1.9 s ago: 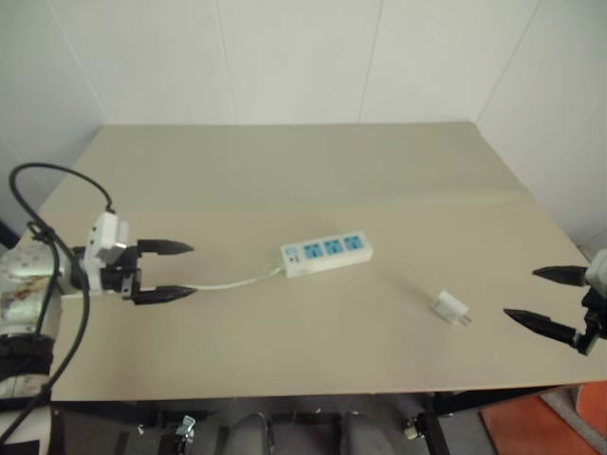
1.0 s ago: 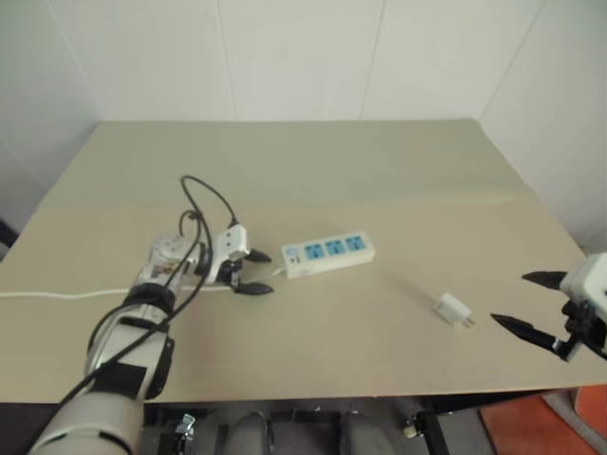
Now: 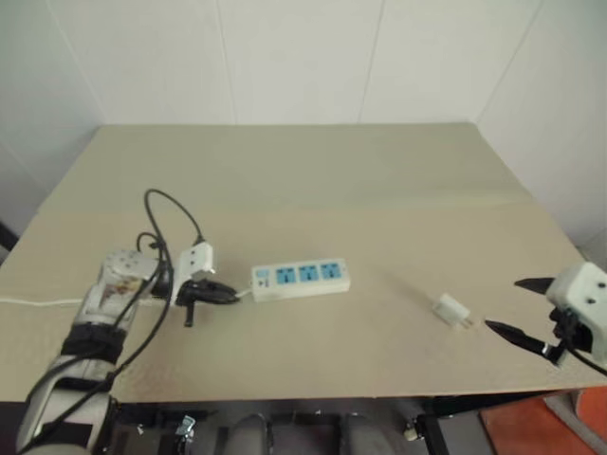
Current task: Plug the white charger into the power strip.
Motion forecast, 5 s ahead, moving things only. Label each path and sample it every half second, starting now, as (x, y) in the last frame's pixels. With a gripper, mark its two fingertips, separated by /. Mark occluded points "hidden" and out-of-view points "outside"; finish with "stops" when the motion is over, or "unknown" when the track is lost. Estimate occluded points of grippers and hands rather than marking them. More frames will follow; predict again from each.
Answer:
white power strip with blue sockets: (301, 280) (300, 284) (299, 285) (302, 284) (304, 284) (307, 285) (321, 295) stops
white charger: (452, 311) (454, 311) (453, 311) (454, 313) (456, 313) (456, 314) (463, 318) (466, 318) (466, 318) (467, 318) (444, 306)
left gripper: (237, 292)/(240, 300) (250, 287)/(252, 309) (261, 275)/(262, 312) (272, 269)/(276, 307) (278, 269)/(282, 303) (279, 270)/(284, 302) (293, 275)/(294, 309) stops
right gripper: (514, 283)/(485, 321) (502, 280)/(474, 318) (497, 279)/(469, 316) (488, 277)/(460, 314) (488, 282)/(460, 318) (495, 279)/(467, 315) (444, 278)/(425, 306) (454, 287)/(432, 312) (458, 293)/(436, 317) (462, 301)/(443, 317) (438, 293)/(425, 304)

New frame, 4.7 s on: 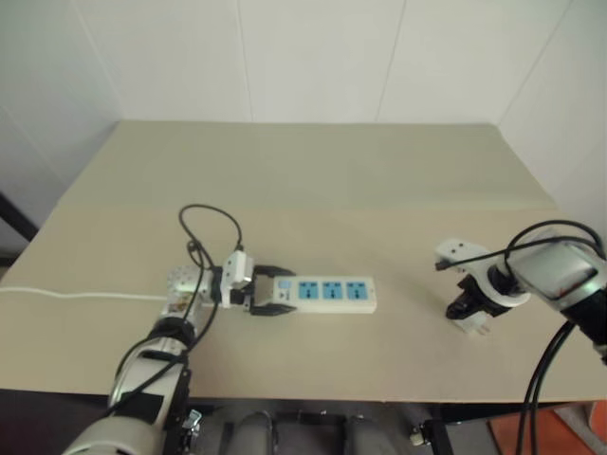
white power strip with blue sockets: (324, 295) (324, 296) (324, 297) (324, 298) (323, 298) (322, 298) (321, 298) (319, 298) (316, 300) stops
white charger: (469, 318) (420, 294) (358, 266) (319, 256) (312, 265) (306, 274) (306, 276) (303, 279) (300, 281) stops
right gripper: (463, 305)/(448, 316) (414, 281)/(402, 293) (353, 250)/(345, 265) (313, 239)/(308, 256) (306, 250)/(301, 267) (301, 260)/(296, 275) (300, 263)/(296, 277) (297, 266)/(294, 280) (295, 268)/(291, 282) (295, 265)/(291, 291) (303, 262)/(297, 298)

